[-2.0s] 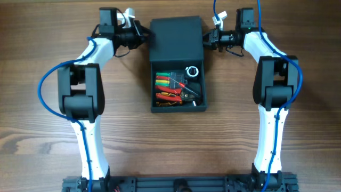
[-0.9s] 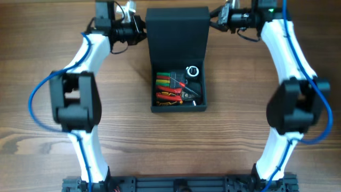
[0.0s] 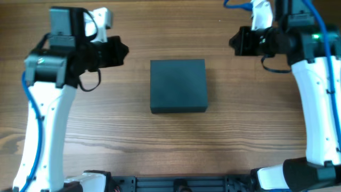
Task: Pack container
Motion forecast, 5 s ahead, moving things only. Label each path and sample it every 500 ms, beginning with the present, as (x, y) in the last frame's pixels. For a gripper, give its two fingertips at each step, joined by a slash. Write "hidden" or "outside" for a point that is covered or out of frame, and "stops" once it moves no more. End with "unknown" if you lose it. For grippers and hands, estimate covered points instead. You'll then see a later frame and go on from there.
robot's left gripper: (128, 50)/(129, 50) (156, 80)/(157, 80) (148, 78)/(153, 78) (50, 55)/(84, 51) stops
robot's right gripper: (229, 44)/(230, 44) (200, 94)/(200, 94) (206, 86)/(206, 86) (272, 24)/(273, 24) (323, 83)/outside (281, 127)/(320, 121) (339, 104)/outside (306, 127)/(301, 153) (320, 112)/(307, 132) (290, 114)/(309, 130) (292, 120)/(294, 142)

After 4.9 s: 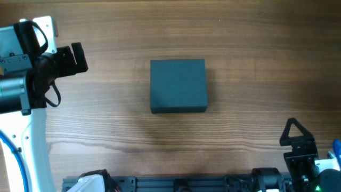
robot's right gripper: (291, 119)/(296, 141) (292, 118)/(290, 140) (285, 108)/(313, 109) (269, 120)/(296, 126) (273, 116)/(298, 123) (297, 116)/(276, 137) (298, 106)/(292, 118) (311, 102)/outside (289, 113)/(320, 123) (288, 117)/(308, 133) (311, 119)/(283, 138)

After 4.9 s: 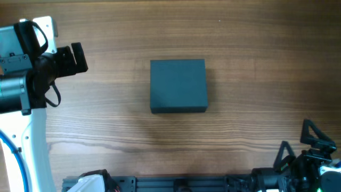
robot's right gripper: (305, 119)/(286, 141) (313, 105)/(325, 115) (297, 115)/(335, 123) (282, 131)/(317, 140) (297, 125)/(300, 146) (312, 130)/(283, 149) (302, 120)/(318, 138) (324, 105)/outside (261, 93)/(293, 94) (241, 101)/(270, 97) (241, 103)/(271, 100)

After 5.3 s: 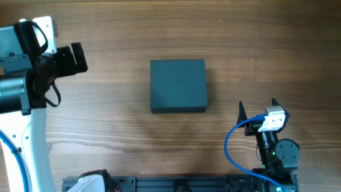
robot's left gripper: (47, 56)/(82, 52) (47, 56)/(82, 52) (55, 60)/(90, 57) (90, 102)/(116, 101) (91, 105)/(117, 103) (75, 109)/(101, 100) (82, 104)/(111, 102) (87, 104)/(116, 104) stops

